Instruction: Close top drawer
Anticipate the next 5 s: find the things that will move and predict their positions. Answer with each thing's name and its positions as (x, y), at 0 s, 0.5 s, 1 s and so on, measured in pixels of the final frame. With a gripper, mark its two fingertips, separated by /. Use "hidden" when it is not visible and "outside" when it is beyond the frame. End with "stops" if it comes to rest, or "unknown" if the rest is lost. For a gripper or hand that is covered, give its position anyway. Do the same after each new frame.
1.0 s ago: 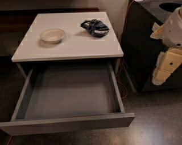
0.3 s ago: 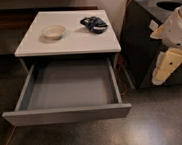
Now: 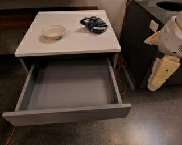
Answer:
gray top drawer: (71, 90) (71, 90) (71, 90) (71, 90) (71, 90) (71, 90) (71, 90) (71, 90) (71, 89) (71, 86) (71, 84)
robot gripper: (145, 42)/(152, 89) (132, 57)/(138, 99) (114, 79)/(117, 102) (103, 100)/(104, 105) (96, 112)/(97, 115) (92, 117)/(93, 120) (88, 119)/(90, 123) (87, 119)/(89, 122) (87, 116)/(88, 119) (86, 112)/(87, 115) (85, 108)/(86, 111)

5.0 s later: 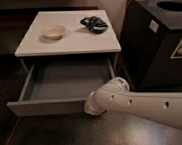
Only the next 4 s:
gray top drawer: (71, 84) (71, 81) (71, 77) (71, 74) (71, 71) (71, 68) (72, 65) (72, 62) (72, 60)
robot gripper: (85, 108)/(86, 111) (85, 103)/(86, 105) (85, 98)/(86, 100) (85, 94)/(86, 96) (86, 90)/(86, 92) (86, 86)/(87, 88) (86, 82)/(87, 84) (87, 78)/(87, 80) (87, 76)/(88, 78)

